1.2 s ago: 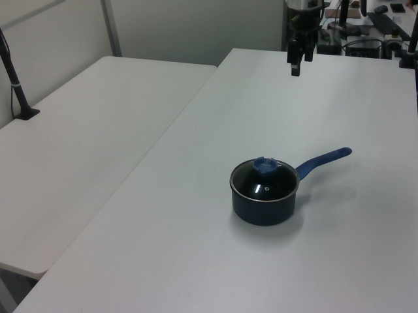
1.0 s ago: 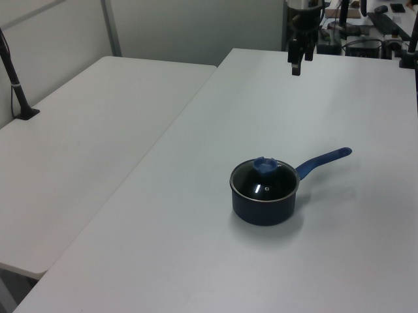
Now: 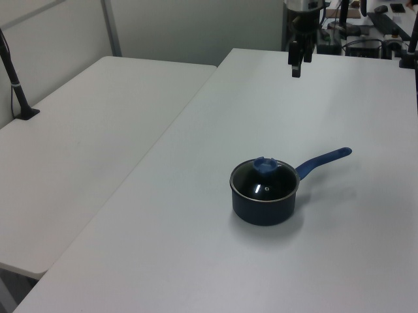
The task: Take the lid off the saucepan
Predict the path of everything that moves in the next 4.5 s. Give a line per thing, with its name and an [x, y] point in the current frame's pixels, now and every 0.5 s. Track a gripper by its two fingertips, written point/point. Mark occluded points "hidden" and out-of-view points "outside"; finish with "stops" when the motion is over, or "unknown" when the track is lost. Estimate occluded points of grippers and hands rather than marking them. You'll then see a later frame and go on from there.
glass lid with blue knob: [265, 179] [265, 179] [265, 179] [264, 179] [263, 178] [261, 164] [272, 137] [289, 130] [294, 135] [293, 136]
gripper: [307, 63]/[297, 77] [296, 77]/[288, 91] [277, 124]/[274, 143] [269, 158]/[261, 178] [264, 164]/[259, 177] [260, 150]/[255, 163] [271, 116]/[266, 126] [293, 119]/[288, 130] [297, 119]/[291, 133] [300, 97]/[291, 114]

